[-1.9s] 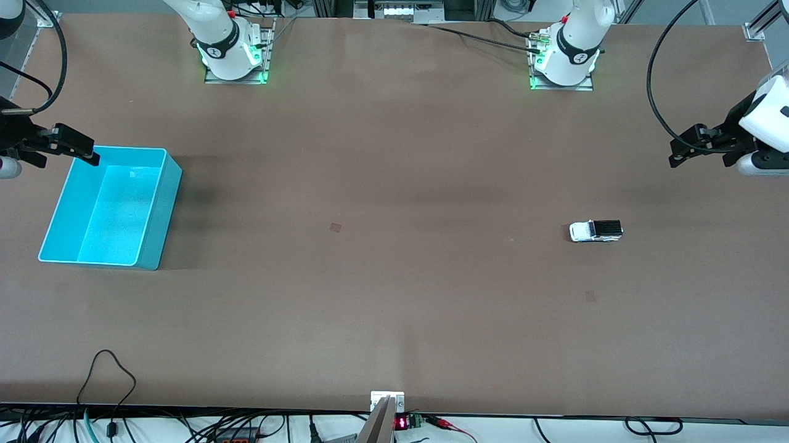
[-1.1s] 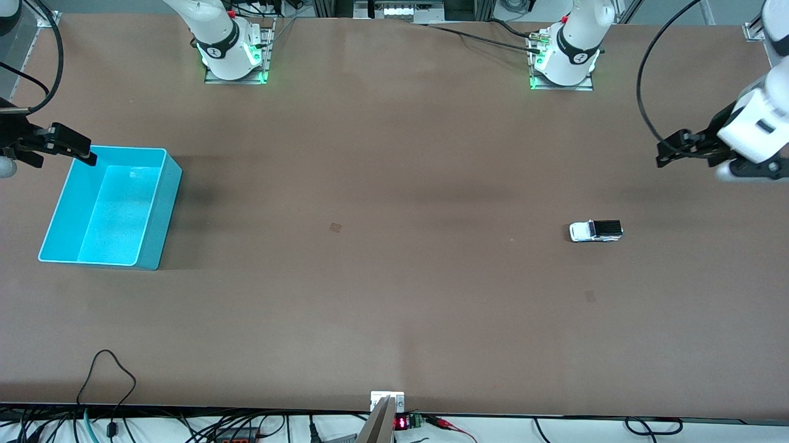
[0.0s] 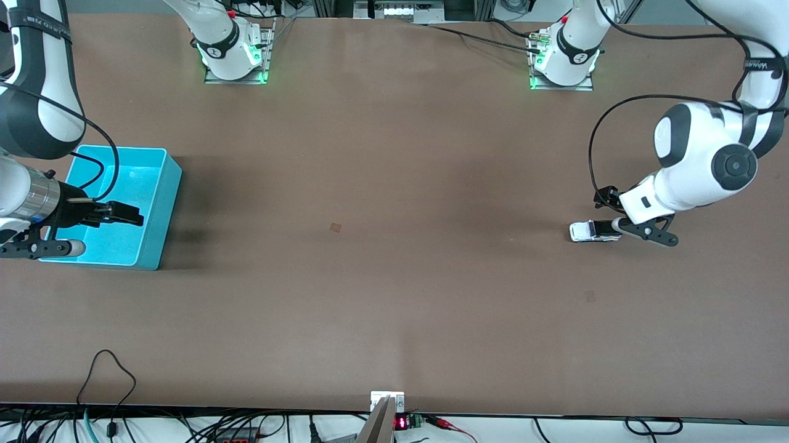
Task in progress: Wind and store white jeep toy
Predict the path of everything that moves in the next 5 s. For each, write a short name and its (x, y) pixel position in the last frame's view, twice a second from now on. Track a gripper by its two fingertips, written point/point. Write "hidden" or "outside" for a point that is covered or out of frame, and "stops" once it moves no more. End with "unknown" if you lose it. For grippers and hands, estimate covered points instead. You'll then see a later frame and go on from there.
robot's left gripper: (597, 205)/(631, 217) (599, 200)/(621, 225) (607, 209)/(618, 241) (607, 214)/(612, 245) (606, 212)/(610, 244) (605, 214)/(608, 245) (605, 216)/(606, 242) (602, 216)/(603, 241) (602, 221)/(603, 238) (604, 221)/(605, 238) (607, 226)/(608, 243)
robot's right gripper: (102, 223)/(141, 221) (99, 223)/(139, 222) (97, 223)/(136, 222) (96, 223)/(136, 221) (97, 217)/(137, 209) (102, 212)/(141, 202) (116, 201)/(153, 190) (134, 181)/(170, 170) (143, 174)/(180, 164) (150, 185)/(189, 178) (161, 186)/(200, 182)

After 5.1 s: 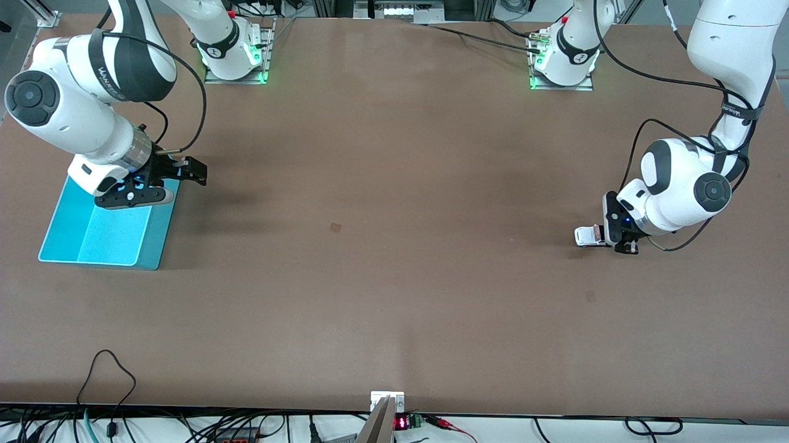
white jeep toy: (600, 235) (602, 235) (604, 235) (611, 235) (619, 234) (631, 234) (642, 233) (654, 233) (640, 233) (623, 233) (591, 233)
robot's left gripper: (607, 227)/(608, 243) (606, 226)/(608, 243) (608, 226)/(610, 243) (617, 226)/(620, 242) (626, 225)/(629, 242) (638, 225)/(641, 241) (648, 224)/(651, 241) (661, 224)/(664, 241) (670, 224)/(672, 240) (656, 214)/(656, 245) (659, 212)/(658, 245)

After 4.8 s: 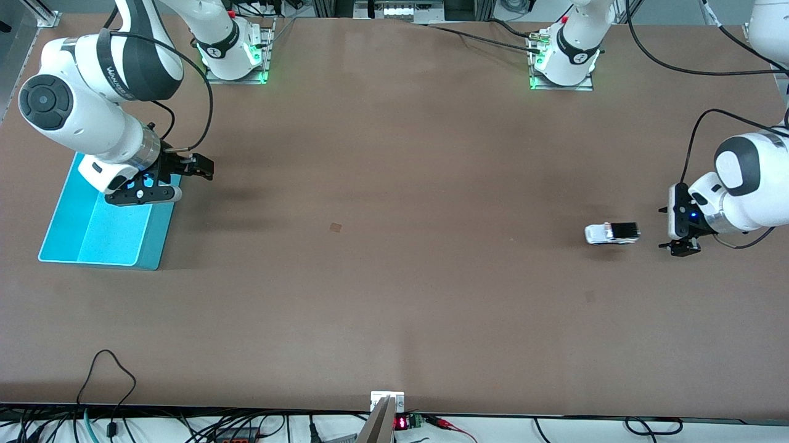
white jeep toy: (613, 233) (551, 234) (485, 235) (418, 236) (356, 237) (306, 237) (292, 237) stops
robot's left gripper: (660, 213)/(660, 245) (639, 215)/(635, 248) (598, 216)/(601, 250) (599, 219)/(624, 248) (627, 233)/(666, 249) (645, 220)/(685, 225) (663, 212)/(706, 214) (667, 200)/(711, 202) (677, 184)/(722, 184) (678, 176)/(724, 176) (675, 176)/(720, 177)
robot's right gripper: (170, 180)/(209, 176) (171, 179)/(209, 176) (171, 179)/(209, 175) (171, 178)/(209, 174) (171, 178)/(209, 173) (171, 181)/(206, 166) (184, 193)/(209, 165) (229, 216)/(242, 183) (273, 229)/(275, 196) (280, 240)/(280, 209) (293, 248)/(292, 217)

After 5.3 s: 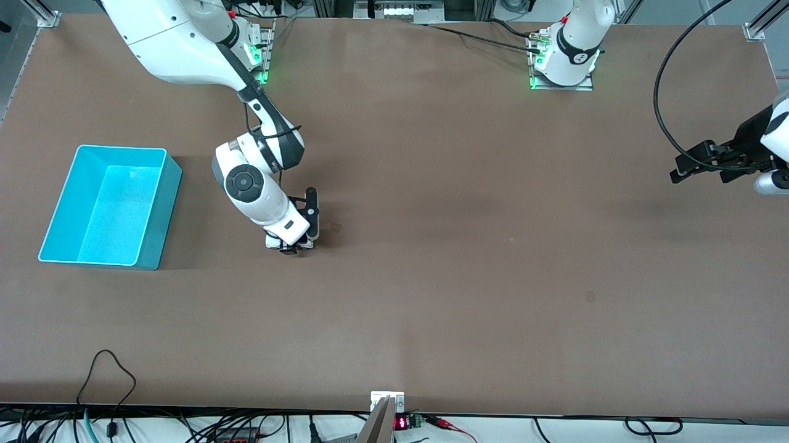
white jeep toy: (290, 237) (290, 237) (231, 229) (161, 218) (110, 202) (107, 191) (127, 196) stops
robot's right gripper: (296, 247)/(296, 221) (297, 244)/(297, 228) (270, 245)/(275, 227) (152, 231)/(170, 218) (92, 213)/(113, 207) (96, 201)/(115, 199) (120, 203)/(138, 202) (122, 200)/(139, 199) (122, 200)/(140, 200) (112, 203)/(143, 201) (79, 212)/(117, 208)

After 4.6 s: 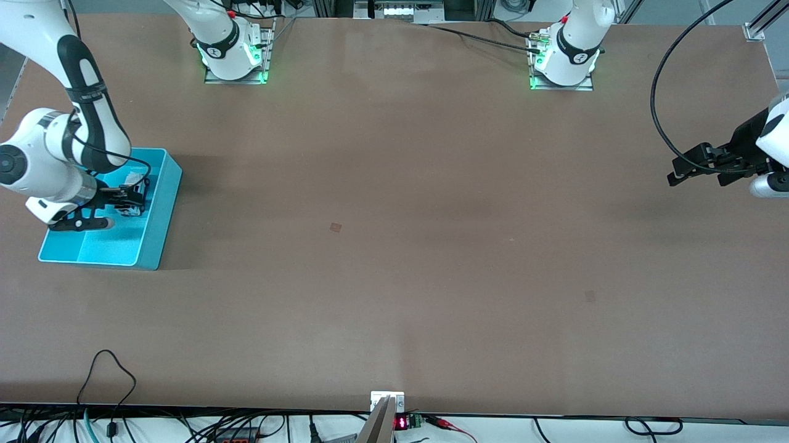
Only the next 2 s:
robot's right gripper: (106, 206)/(139, 204) (68, 212)/(108, 208) (51, 207)/(98, 198) (47, 196)/(99, 184) (54, 175)/(106, 162)

